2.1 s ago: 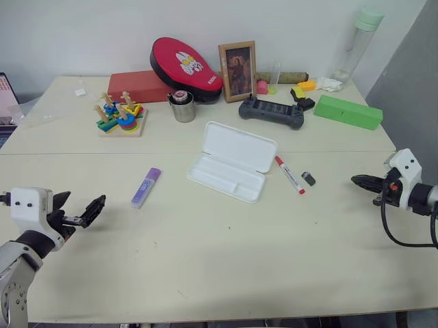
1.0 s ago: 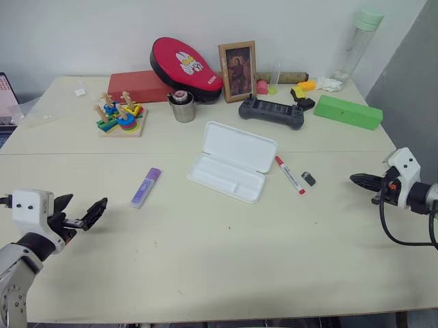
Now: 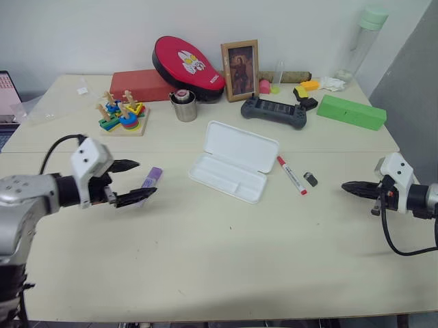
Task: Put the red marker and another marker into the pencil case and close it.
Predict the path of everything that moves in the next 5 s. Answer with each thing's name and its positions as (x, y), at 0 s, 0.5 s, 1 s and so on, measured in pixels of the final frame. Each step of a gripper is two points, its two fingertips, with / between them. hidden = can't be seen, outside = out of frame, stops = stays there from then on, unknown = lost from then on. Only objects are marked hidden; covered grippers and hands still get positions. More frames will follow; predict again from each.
white plastic pencil case: (233, 163) (233, 163) (233, 163) (233, 163) (231, 163) (229, 180) (226, 197) (229, 202) (228, 207) stops
left gripper: (140, 164)/(157, 189) (176, 165)/(182, 192) (202, 172)/(201, 198) (206, 178)/(204, 200) (207, 182)/(207, 189) (203, 204)/(203, 210) (199, 226)/(199, 230) (207, 227)/(207, 240) (212, 225)/(211, 249) (200, 198)/(205, 229) (181, 167)/(195, 198)
right gripper: (342, 184)/(342, 187) (320, 188)/(320, 190) (300, 189)/(300, 192) (300, 186)/(300, 189) (299, 184)/(299, 187) (298, 183)/(298, 186) (296, 182)/(296, 184) (295, 180)/(295, 183) (295, 179)/(295, 182) (293, 175)/(293, 178) (290, 167)/(289, 172)

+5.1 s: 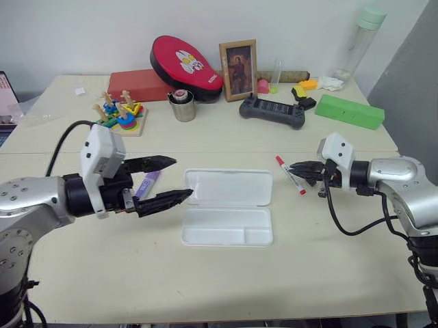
red and white marker: (290, 175) (290, 175) (290, 175) (288, 175) (288, 172) (286, 164) (264, 176) (244, 205) (240, 217) stops
left gripper: (177, 161)/(193, 191) (165, 167)/(180, 201) (178, 180)/(189, 220) (190, 185)/(200, 228) (192, 187)/(202, 229) (190, 191)/(200, 232) (188, 193)/(198, 234) (190, 186)/(199, 226) (192, 178)/(202, 217) (176, 166)/(192, 201) (149, 164)/(171, 187)
right gripper: (289, 166)/(288, 171) (290, 162)/(282, 178) (291, 166)/(281, 181) (287, 170)/(280, 181) (288, 169)/(284, 175) (287, 162)/(285, 168) (266, 173)/(264, 181) (245, 200)/(244, 209) (239, 205)/(239, 220) (243, 181)/(243, 209) (249, 164)/(249, 198)

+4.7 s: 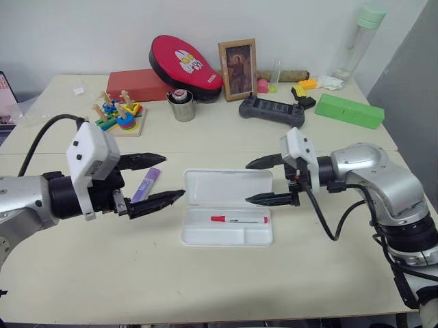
purple highlighter marker: (146, 187) (146, 187) (146, 187) (147, 187) (147, 189) (147, 183) (174, 192) (202, 219) (212, 230) (217, 234) (218, 234)
left gripper: (166, 159)/(185, 191) (137, 168)/(163, 184) (137, 175)/(161, 186) (146, 178)/(165, 184) (149, 182)/(162, 186) (149, 174)/(160, 180) (179, 182)/(187, 194) (211, 211)/(214, 226) (222, 222)/(224, 238) (225, 222)/(226, 246) (219, 198)/(222, 236)
right gripper: (246, 167)/(245, 200) (251, 162)/(252, 197) (253, 165)/(256, 202) (253, 167)/(257, 204) (253, 166)/(257, 203) (254, 167)/(258, 203) (259, 167)/(263, 202) (259, 165)/(263, 200) (258, 163)/(262, 199) (259, 163)/(261, 198) (266, 161)/(268, 196)

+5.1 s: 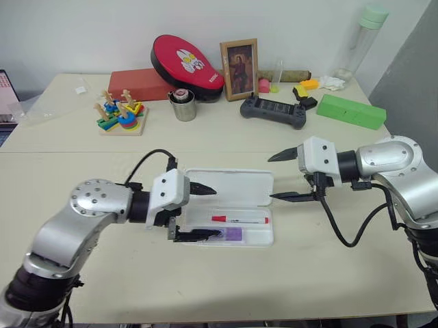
small dark gray eraser: (309, 178) (309, 178) (309, 178) (309, 178) (308, 180) (318, 183) (278, 202) (264, 230) (257, 230) (256, 230) (256, 234)
left gripper: (217, 193)/(221, 233) (218, 179)/(222, 225) (219, 166)/(223, 217) (227, 161)/(227, 215) (222, 159)/(223, 211) (217, 162)/(219, 213) (206, 165)/(210, 212) (202, 171)/(204, 214) (202, 170)/(203, 213) (201, 167)/(203, 211) (199, 160)/(204, 203)
right gripper: (268, 161)/(270, 195) (287, 163)/(282, 191) (306, 165)/(295, 186) (317, 171)/(302, 188) (309, 177)/(304, 183) (316, 180)/(314, 185) (277, 198)/(276, 206) (263, 226)/(262, 235) (255, 227)/(254, 234) (256, 222)/(255, 235) (259, 202)/(257, 234)

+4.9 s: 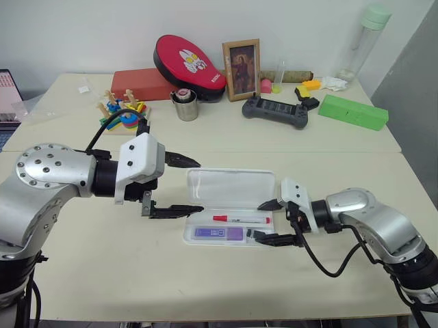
white plastic pencil case: (228, 208) (228, 208) (228, 208) (228, 208) (228, 212) (229, 216) (229, 220) (229, 224) (228, 229) (227, 232) (227, 233)
red and white marker: (240, 219) (240, 219) (240, 219) (240, 220) (240, 222) (240, 224) (240, 227) (241, 229) (241, 229) hidden hidden
small dark gray eraser: (256, 234) (256, 234) (256, 234) (256, 235) (255, 238) (254, 241) (252, 245) (252, 247) (253, 247) hidden hidden
left gripper: (201, 165)/(204, 208) (192, 141)/(204, 180) (182, 134)/(197, 173) (178, 140)/(192, 179) (177, 147)/(190, 188) (176, 155)/(187, 197) (176, 160)/(186, 202) (180, 176)/(188, 220) (181, 178)/(189, 222) (179, 180)/(187, 224) (175, 182)/(183, 227)
right gripper: (257, 208)/(255, 240) (264, 178)/(261, 212) (273, 154)/(268, 180) (269, 151)/(266, 157) (262, 164)/(261, 169) (256, 177)/(255, 181) (248, 187)/(248, 191) (234, 192)/(235, 195) (229, 201)/(230, 204) (226, 215)/(227, 218) (224, 227)/(224, 230)

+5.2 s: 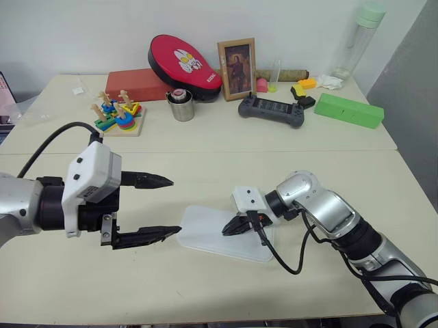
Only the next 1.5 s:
left gripper: (174, 183)/(182, 228) (159, 185)/(173, 222) (142, 188)/(164, 214) (125, 191)/(154, 206)
right gripper: (222, 232)/(223, 234) (242, 219)/(242, 221) (267, 203)/(267, 205) (293, 187)/(293, 189)

